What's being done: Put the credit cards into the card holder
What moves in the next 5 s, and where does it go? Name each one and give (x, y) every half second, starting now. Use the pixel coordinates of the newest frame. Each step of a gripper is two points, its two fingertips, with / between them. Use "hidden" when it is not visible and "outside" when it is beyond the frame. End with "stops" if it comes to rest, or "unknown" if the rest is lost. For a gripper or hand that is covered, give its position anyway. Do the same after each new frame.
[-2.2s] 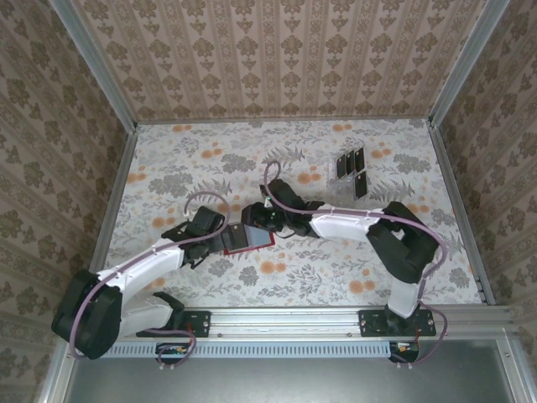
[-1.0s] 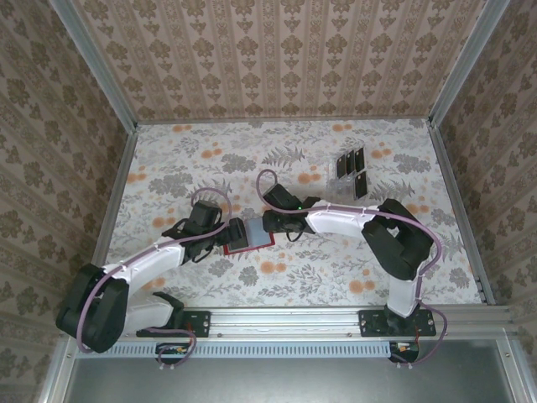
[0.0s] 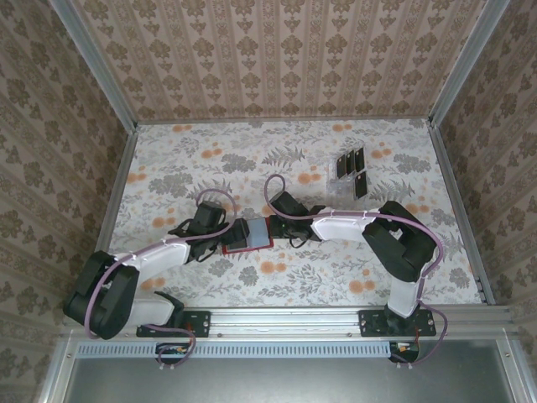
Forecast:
red card holder: (247, 236) (252, 235) (265, 233) (281, 231) (286, 231) (285, 231) (282, 231) stops
robot's left gripper: (218, 236)/(244, 228) (225, 231)/(250, 225) (251, 218)/(275, 214) (268, 220)/(293, 218) (282, 212)/(307, 211) (286, 216)/(311, 216) (304, 216)/(327, 216) (276, 199)/(302, 200) (229, 221)/(254, 215) (254, 220)/(278, 217) (275, 215)/(299, 215)
robot's right gripper: (274, 228)/(274, 228) (274, 230)/(275, 230) (280, 225)/(284, 226) (296, 220)/(298, 221) (301, 223)/(302, 223) (296, 221)/(300, 224) (320, 216)/(325, 219) (323, 215)/(330, 219) (306, 229)/(313, 232) (298, 228)/(304, 230) (309, 215)/(314, 218)

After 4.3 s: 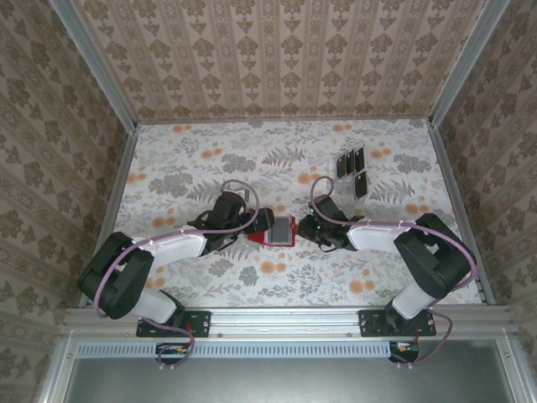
robot's left gripper: (246, 220)/(270, 216) (269, 213)/(292, 212) (276, 222)/(300, 222) (270, 217)/(294, 216) (244, 204)/(268, 199) (237, 210)/(262, 205) (239, 215)/(264, 212) (249, 215)/(274, 216) (244, 217)/(270, 219) stops
robot's right gripper: (300, 229)/(306, 232) (298, 224)/(304, 227) (320, 220)/(325, 223) (317, 224)/(321, 226) (288, 227)/(289, 228) (288, 235)/(288, 235) (284, 233)/(284, 233) (283, 233)/(284, 233) (283, 230)/(287, 232) (292, 216)/(302, 218) (292, 220)/(302, 221)

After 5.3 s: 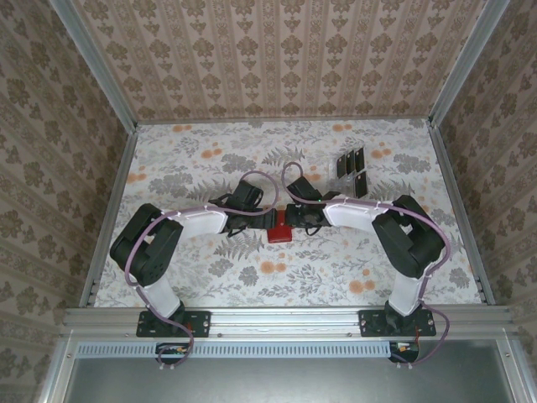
red card holder: (279, 226) (282, 228) (282, 228) (289, 226) (296, 224) (298, 223) (298, 223) (293, 225) (286, 227) (284, 226) (282, 225)
robot's right gripper: (290, 219)/(297, 220) (302, 227)/(307, 227) (304, 226)/(316, 227) (294, 232)/(305, 231) (310, 227)/(319, 229) (319, 222)/(327, 224) (313, 218)/(321, 221) (311, 220)/(312, 221) (302, 219)/(303, 219) (297, 213)/(297, 213) (293, 212)/(295, 215)

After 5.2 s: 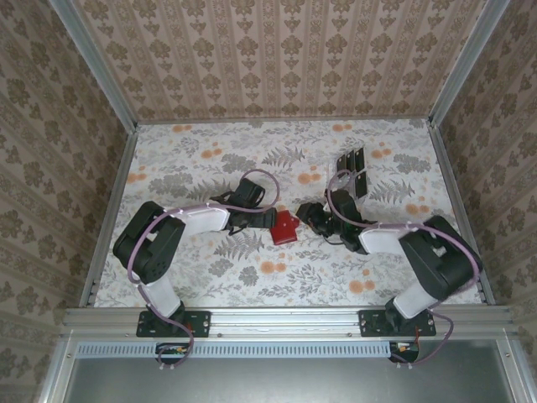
robot's right gripper: (296, 212)/(302, 218) (293, 213)/(302, 216) (295, 223)/(298, 224) (310, 223)/(315, 224) (304, 217)/(313, 218) (293, 216)/(304, 218) (290, 216)/(302, 219) (288, 223)/(289, 223) (284, 218)/(284, 218) (280, 214)/(280, 214) (278, 208)/(278, 209)

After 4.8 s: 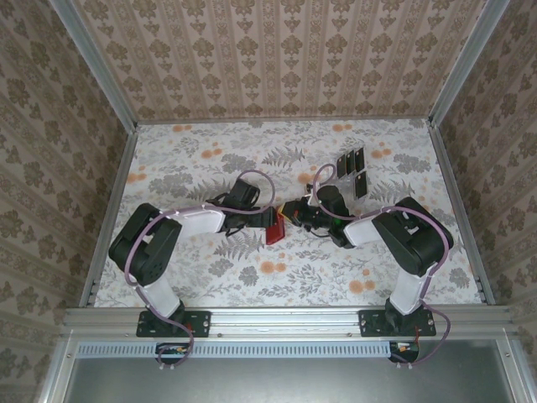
robot's left gripper: (242, 217)/(268, 218) (242, 216)/(268, 216) (242, 216)/(267, 216) (242, 216)/(267, 216) (241, 216)/(267, 216) (240, 216)/(266, 216) (226, 215)/(253, 213) (220, 216)/(246, 212) stops
robot's right gripper: (279, 210)/(279, 210) (278, 206)/(278, 206) (277, 206)/(277, 206) (277, 204)/(277, 204) (279, 211)/(281, 215) (285, 207)/(292, 213) (279, 212)/(290, 215) (278, 223)/(291, 223) (276, 223)/(287, 223) (282, 224)/(284, 224) (288, 220)/(288, 220)

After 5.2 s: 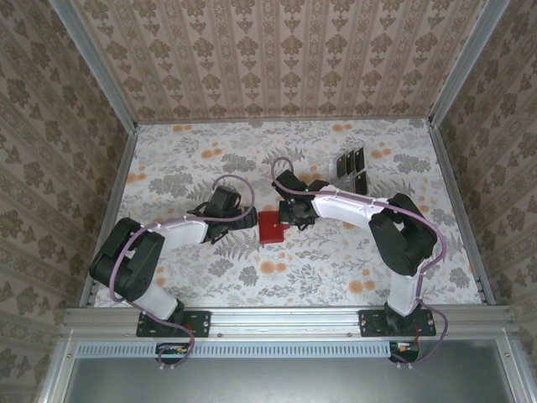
robot's left gripper: (225, 219)/(251, 216) (231, 236)/(258, 237) stops
robot's right gripper: (290, 219)/(291, 219) (282, 218)/(282, 218) (277, 220)/(278, 220) (273, 221)/(274, 221) (272, 222)/(273, 222) (275, 220)/(275, 220) (276, 218)/(276, 218) (275, 221)/(275, 221) (274, 222)/(275, 222) (275, 221)/(276, 221) (277, 218)/(277, 218)

